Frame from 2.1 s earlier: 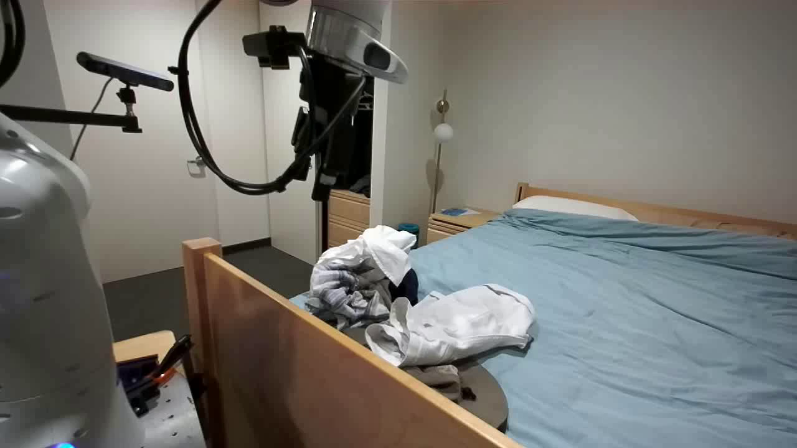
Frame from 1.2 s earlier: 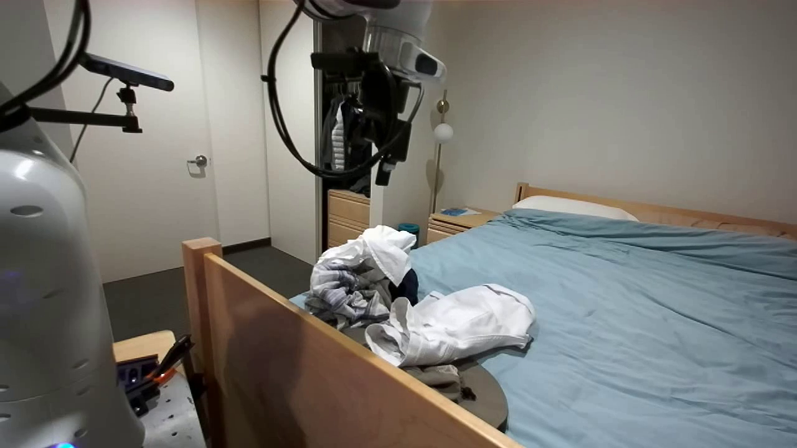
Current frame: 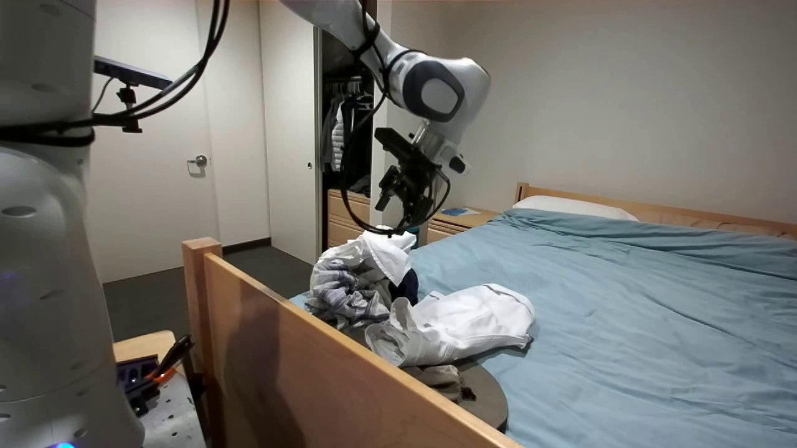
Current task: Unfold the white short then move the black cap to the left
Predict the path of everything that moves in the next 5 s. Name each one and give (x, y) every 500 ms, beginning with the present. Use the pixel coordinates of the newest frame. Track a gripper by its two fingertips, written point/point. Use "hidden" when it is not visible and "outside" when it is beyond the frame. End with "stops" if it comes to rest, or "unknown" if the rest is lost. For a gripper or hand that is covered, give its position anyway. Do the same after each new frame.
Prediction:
white shorts: (453, 325) (453, 325) (453, 325) (453, 325) (453, 325) (454, 325) (454, 325) (461, 325) (483, 322) (486, 344) (484, 347)
gripper: (398, 233)/(380, 211) (381, 286)/(376, 258) (379, 283)/(380, 257) (381, 304)/(394, 279) (395, 322)/(417, 300) (412, 321)/(429, 309) (420, 316)/(422, 315) (445, 307)/(447, 305) (510, 297)/(513, 296) (499, 314)/(514, 307) (481, 331)/(516, 317)

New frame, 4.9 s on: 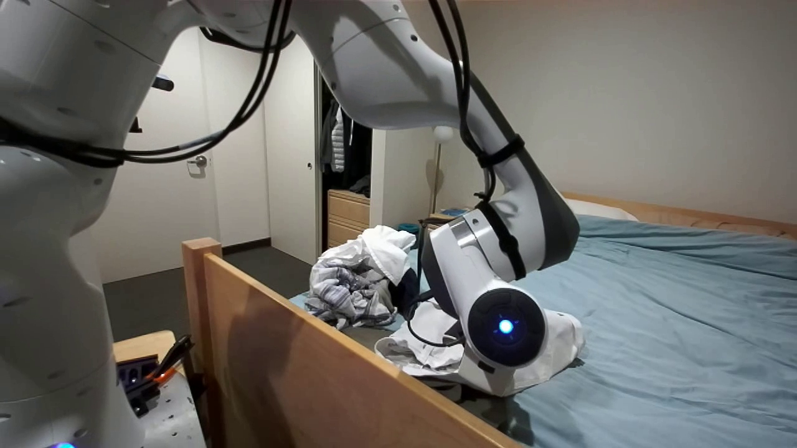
gripper: (481, 330)/(513, 317) (504, 347)/(554, 331) (537, 348)/(597, 330) (506, 311)/(554, 282) (490, 246)/(520, 203) (420, 241)/(436, 212) (424, 279)/(437, 253) (462, 288)/(457, 268) (473, 288)/(462, 270) (517, 274)/(493, 271) (524, 276)/(503, 273)

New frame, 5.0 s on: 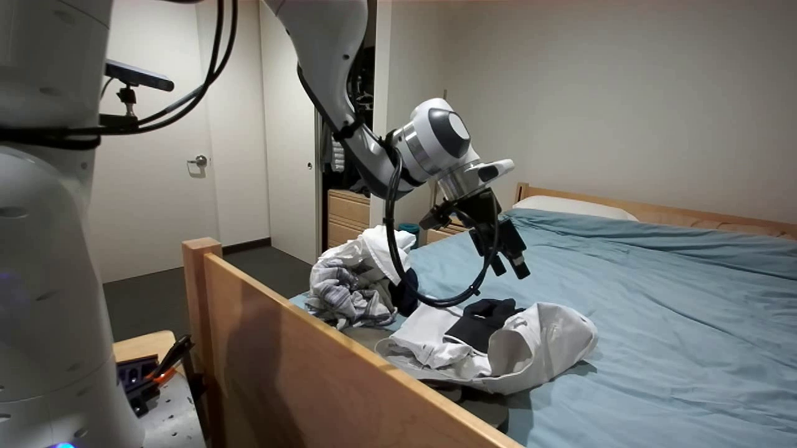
white shorts: (488, 347) (489, 348) (491, 350) (500, 359) (505, 368) stops
gripper: (524, 276)/(503, 273) (536, 308)/(520, 303) (573, 306)/(558, 306) (590, 329)/(578, 329) (611, 411)/(601, 397) (558, 332)/(553, 313) (487, 337)/(500, 316) (476, 337)/(492, 316) (451, 347)/(474, 330) (450, 340)/(473, 323) (446, 324)/(467, 306)

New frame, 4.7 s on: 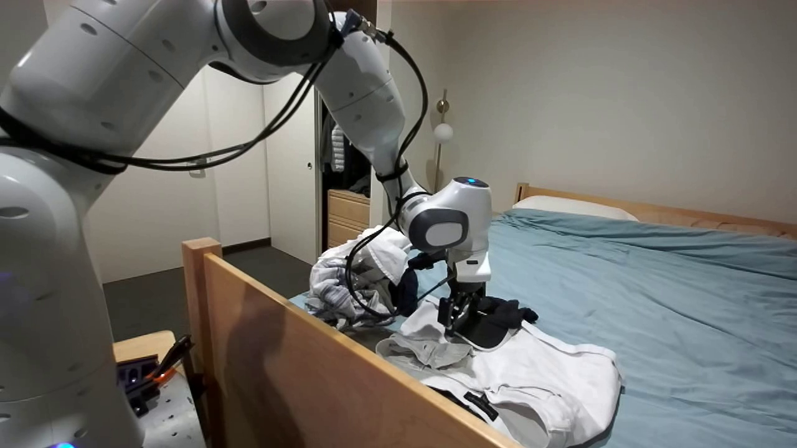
white shorts: (506, 372) (506, 372) (506, 372) (506, 372) (506, 372) (509, 375) (515, 378) stops
black cap: (492, 321) (495, 321) (499, 321) (502, 319) (504, 312) (514, 325) (537, 334) (571, 324) (641, 344) (680, 390) (613, 360)
gripper: (450, 334)/(472, 317) (440, 325)/(462, 308) (447, 334)/(472, 314) (467, 325)/(484, 303) (483, 308)/(489, 298) (498, 319)/(500, 316) (550, 329)/(552, 326) (584, 297)/(587, 294) (658, 291)/(662, 287) (740, 366)/(747, 362) (641, 307)/(646, 303)

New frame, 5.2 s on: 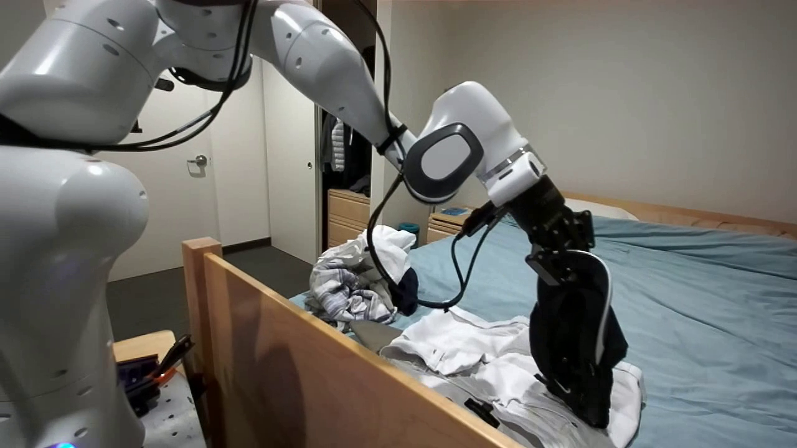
black cap: (577, 336) (544, 300) (511, 263) (480, 224) (433, 172) (414, 182) (380, 178) (368, 192) (352, 236) (348, 253) (336, 265)
gripper: (591, 285)/(594, 282) (545, 267)/(547, 264) (525, 269)/(527, 266) (482, 181)/(482, 180) (431, 134)/(431, 133) (416, 147)/(416, 145) (383, 147)/(383, 145) (374, 165)/(374, 163) (363, 231)/(367, 224) (381, 267)/(397, 249) (384, 286)/(406, 260)

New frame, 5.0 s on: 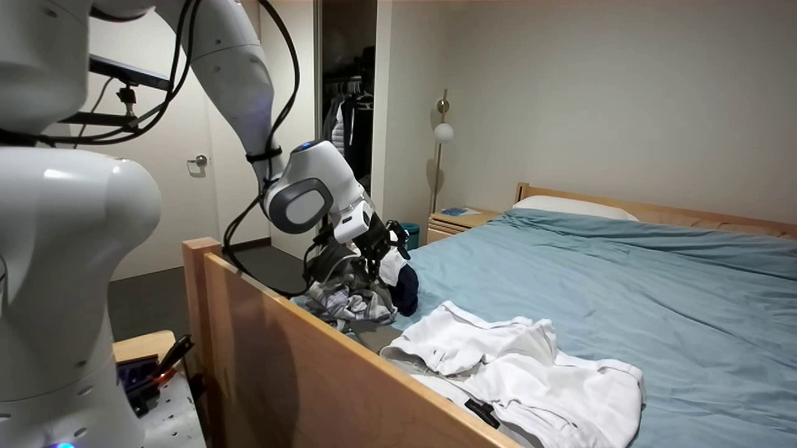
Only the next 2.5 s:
gripper: (384, 286)/(406, 260) (390, 278)/(409, 250) (390, 253)/(398, 225) (397, 237)/(402, 210) (383, 240)/(384, 215) (360, 251)/(357, 228)

